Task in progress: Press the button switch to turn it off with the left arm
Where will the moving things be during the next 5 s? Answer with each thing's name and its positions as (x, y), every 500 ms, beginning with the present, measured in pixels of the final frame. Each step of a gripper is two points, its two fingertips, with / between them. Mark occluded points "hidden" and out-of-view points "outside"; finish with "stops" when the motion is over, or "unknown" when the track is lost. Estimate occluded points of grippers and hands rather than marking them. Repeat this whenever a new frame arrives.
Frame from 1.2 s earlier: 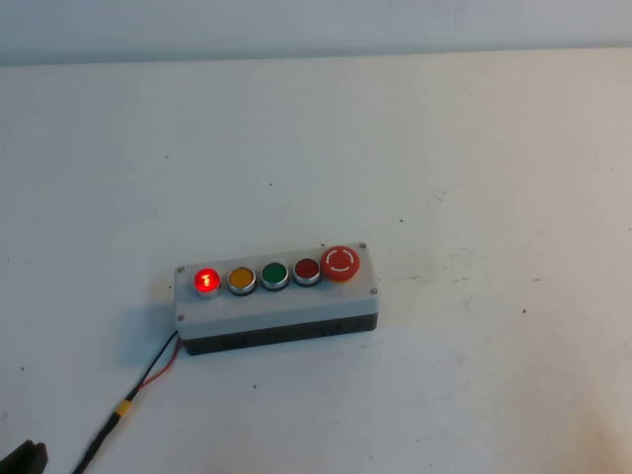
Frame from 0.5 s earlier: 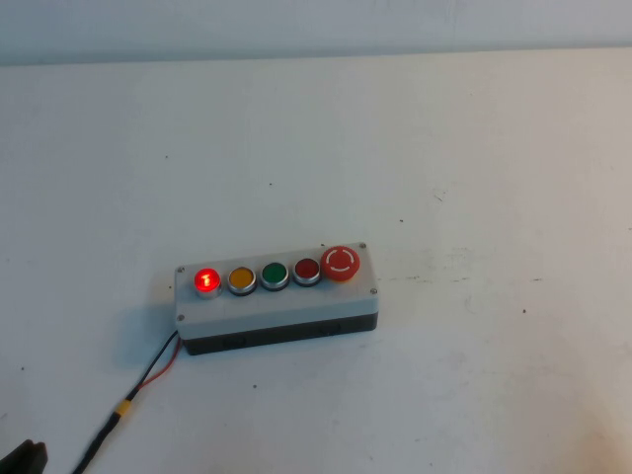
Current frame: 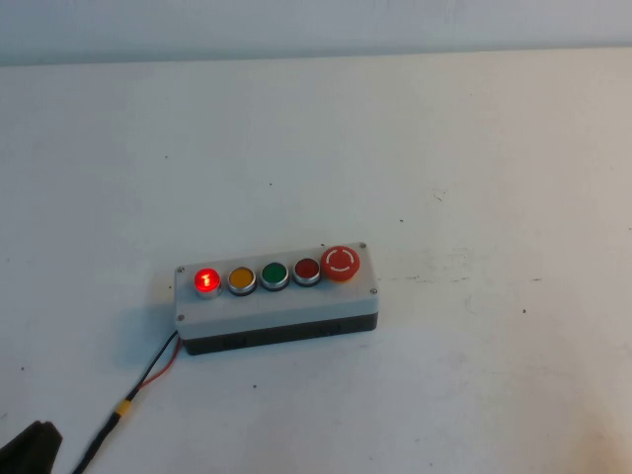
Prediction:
robot's left gripper: (49, 434)/(49, 434) (36, 387)/(36, 387) (94, 327)/(94, 327) (179, 245)/(179, 245) (199, 273)/(199, 273) (205, 280)/(205, 280) (202, 273)/(202, 273) (203, 275)/(203, 275) (183, 211)/(183, 211) (90, 306)/(90, 306) (64, 342)/(64, 342)

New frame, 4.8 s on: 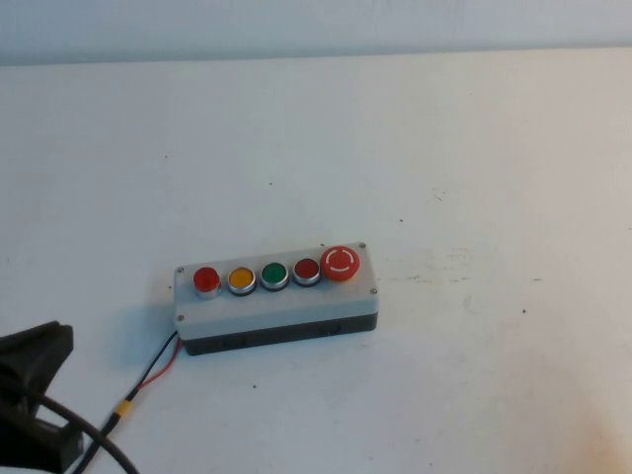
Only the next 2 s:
robot's left gripper: (66, 337)/(66, 337) (36, 321)/(36, 321) (10, 398)/(10, 398) (42, 453)/(42, 453) (42, 453)/(42, 453)

